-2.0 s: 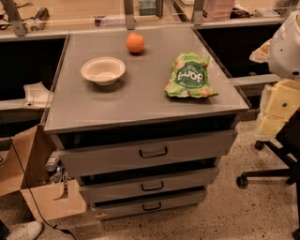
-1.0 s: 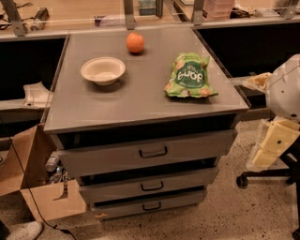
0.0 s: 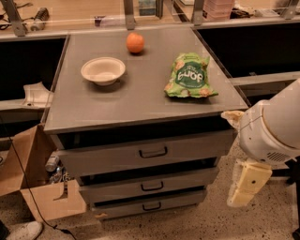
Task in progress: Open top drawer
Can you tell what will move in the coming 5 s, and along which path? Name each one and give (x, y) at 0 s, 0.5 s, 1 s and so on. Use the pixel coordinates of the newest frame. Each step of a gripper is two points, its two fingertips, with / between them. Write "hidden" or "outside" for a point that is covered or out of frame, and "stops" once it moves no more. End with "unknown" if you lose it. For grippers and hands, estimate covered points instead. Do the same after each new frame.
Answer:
robot gripper with yellow fingers: (222, 115)/(232, 204) (219, 118)/(227, 205) (211, 124)/(217, 206) (204, 128)/(207, 206) (198, 132)/(198, 205) (192, 134)/(188, 203) (184, 133)/(179, 196) (178, 131)/(173, 192) (174, 128)/(170, 189) (172, 128)/(168, 186) (170, 131)/(165, 187)

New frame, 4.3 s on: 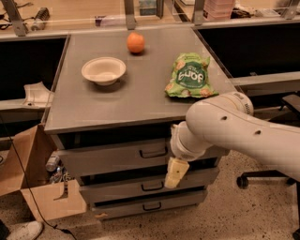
robot gripper with yellow fingers: (172, 127)/(168, 186) (170, 130)/(166, 187) (168, 133)/(164, 188) (166, 135)/(162, 190) (168, 135)/(166, 194) (169, 136)/(169, 197) (167, 132)/(167, 190) (167, 126)/(166, 184) (166, 128)/(166, 186) (163, 133)/(164, 190) (161, 137)/(162, 195)

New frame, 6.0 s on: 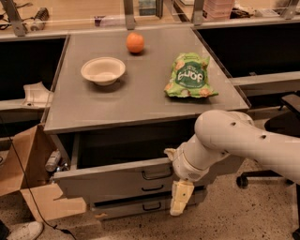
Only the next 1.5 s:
grey top drawer with black handle: (150, 161) (151, 165) (152, 169) (153, 171)
robot gripper with yellow fingers: (165, 151)/(174, 213) (168, 157)/(181, 223) (171, 164)/(187, 233) (173, 168)/(191, 238)

